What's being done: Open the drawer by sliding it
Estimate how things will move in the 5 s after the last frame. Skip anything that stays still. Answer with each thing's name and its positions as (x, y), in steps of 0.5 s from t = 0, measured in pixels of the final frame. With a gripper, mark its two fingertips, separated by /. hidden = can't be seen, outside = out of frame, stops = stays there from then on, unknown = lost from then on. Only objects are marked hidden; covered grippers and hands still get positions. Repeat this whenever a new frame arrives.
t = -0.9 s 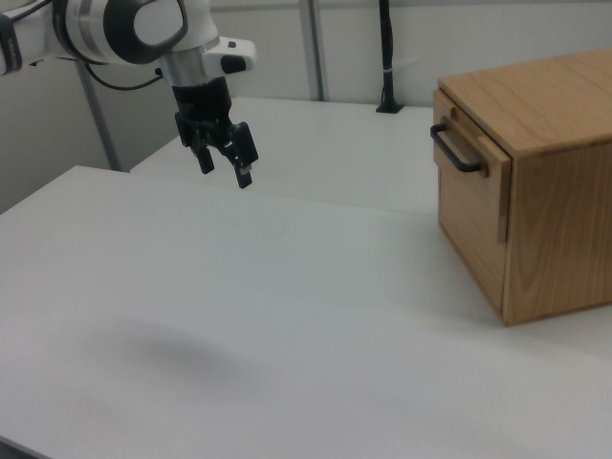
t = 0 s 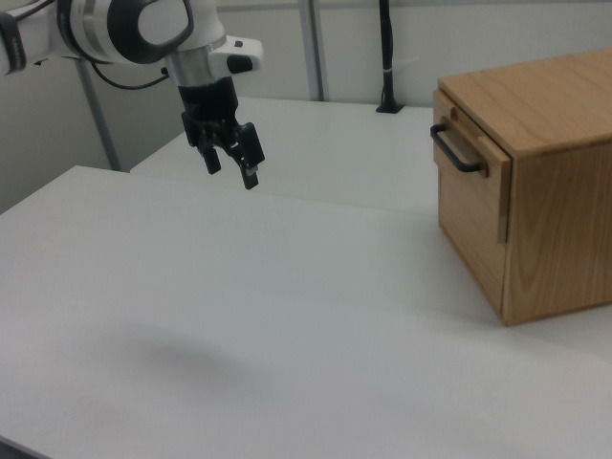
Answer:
wooden drawer with black handle: (499, 159) (499, 159) (499, 159) (499, 159) (499, 159) (499, 159) (499, 159) (490, 161) (472, 165) (453, 169) (447, 170)
gripper: (252, 187)/(218, 173) (252, 188)/(222, 173) (279, 173)/(240, 164) (387, 161)/(342, 178) (448, 146)/(413, 176) (468, 137)/(442, 170) (462, 145)/(444, 170) (444, 143)/(435, 155) (441, 144)/(436, 151) (398, 152)/(392, 158) (327, 146)/(327, 146)

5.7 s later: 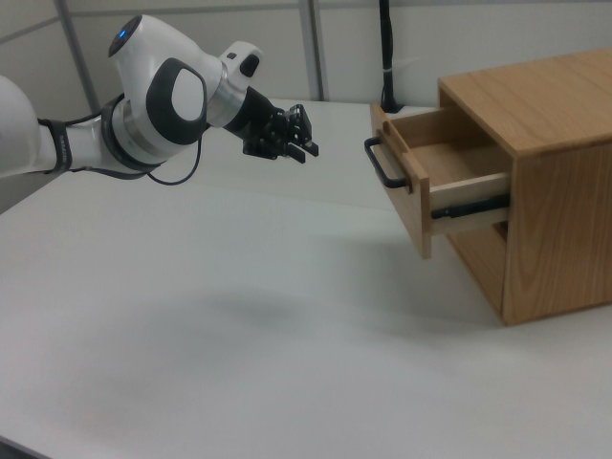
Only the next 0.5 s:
gripper: (317, 152)/(306, 158) (241, 185)/(210, 171)

